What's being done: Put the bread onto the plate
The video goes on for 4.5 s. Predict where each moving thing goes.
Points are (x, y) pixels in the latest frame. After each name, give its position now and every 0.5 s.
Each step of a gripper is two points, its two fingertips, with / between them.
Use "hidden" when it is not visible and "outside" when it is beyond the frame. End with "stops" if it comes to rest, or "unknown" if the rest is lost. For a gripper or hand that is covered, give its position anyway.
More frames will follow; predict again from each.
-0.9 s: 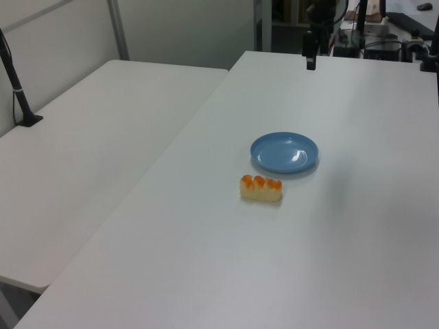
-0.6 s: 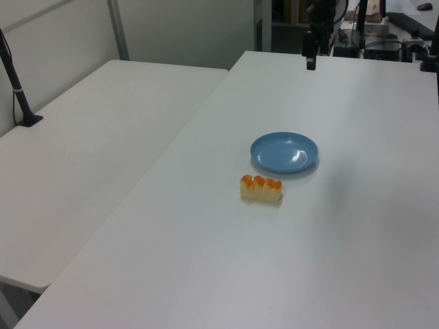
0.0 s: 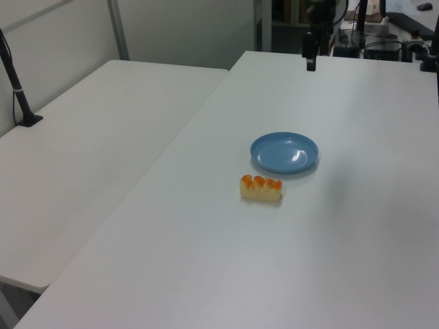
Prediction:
toy bread loaf: (261, 188) (261, 188) (261, 188) (261, 189) (259, 190) (256, 184) (267, 153) (279, 140) (285, 148) (286, 149)
gripper: (323, 55)/(312, 71) (313, 85)/(304, 102) (288, 134)/(281, 153) (274, 170)/(265, 189) (265, 186)/(258, 199) (259, 183)/(256, 188) (270, 152)/(267, 158) (283, 137)/(279, 144) (290, 140)/(282, 157) (290, 103)/(281, 120)

